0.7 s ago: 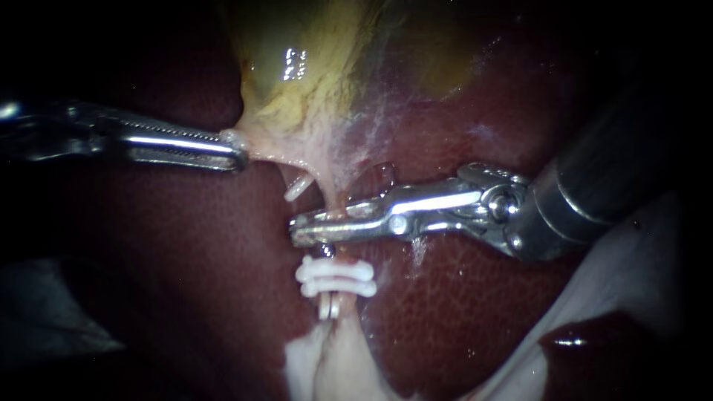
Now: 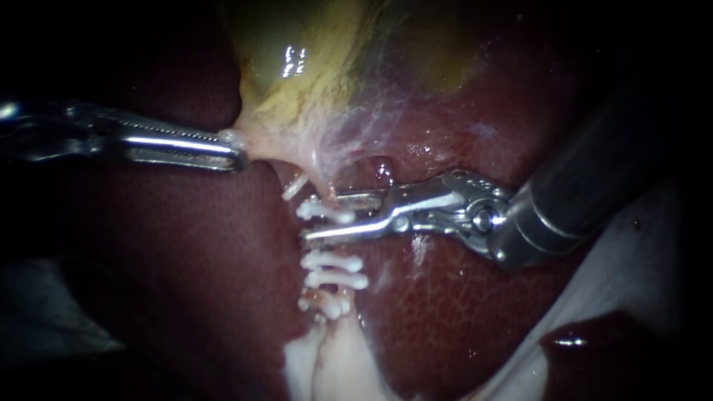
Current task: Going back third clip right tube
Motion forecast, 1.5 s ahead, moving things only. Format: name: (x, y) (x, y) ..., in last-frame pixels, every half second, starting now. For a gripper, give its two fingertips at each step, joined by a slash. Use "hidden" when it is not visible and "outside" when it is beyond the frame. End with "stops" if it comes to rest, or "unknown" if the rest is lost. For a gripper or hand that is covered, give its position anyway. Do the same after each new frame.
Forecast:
right gripper: (309, 202)/(302, 239) (320, 192)/(312, 233) (382, 175)/(382, 243) (429, 187)/(431, 258)

